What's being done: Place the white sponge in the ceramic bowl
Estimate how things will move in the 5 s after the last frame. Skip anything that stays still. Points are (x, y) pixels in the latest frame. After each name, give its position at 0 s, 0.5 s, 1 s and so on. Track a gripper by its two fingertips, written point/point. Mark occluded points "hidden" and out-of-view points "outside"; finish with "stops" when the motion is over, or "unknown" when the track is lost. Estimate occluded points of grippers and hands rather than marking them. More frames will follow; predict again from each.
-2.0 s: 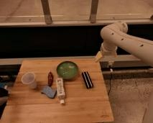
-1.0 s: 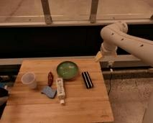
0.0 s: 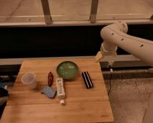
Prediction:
robot's right gripper: (96, 61)/(112, 56) (88, 64)/(103, 57) (69, 73)/(83, 62) (55, 77)/(68, 63) (55, 77)/(68, 64) (45, 82)/(56, 67) (38, 89)/(46, 73) (37, 90)/(46, 74) (38, 91)/(47, 76) (43, 98)/(53, 84) (41, 100)/(50, 86)

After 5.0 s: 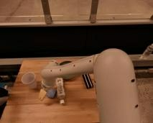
blue-grey sponge: (49, 92) (49, 92) (49, 92) (48, 94) (48, 94) (52, 85) (61, 73) (67, 72) (68, 70) stops
robot's right gripper: (41, 100)/(50, 86) (40, 102)/(50, 89) (43, 101)/(49, 92) (46, 96)/(47, 95) (46, 96)/(46, 95) (49, 86)/(50, 85) (60, 74)/(61, 74) (67, 73)/(68, 73) (66, 69)/(66, 69) (64, 71)/(68, 67) (62, 73)/(70, 64)

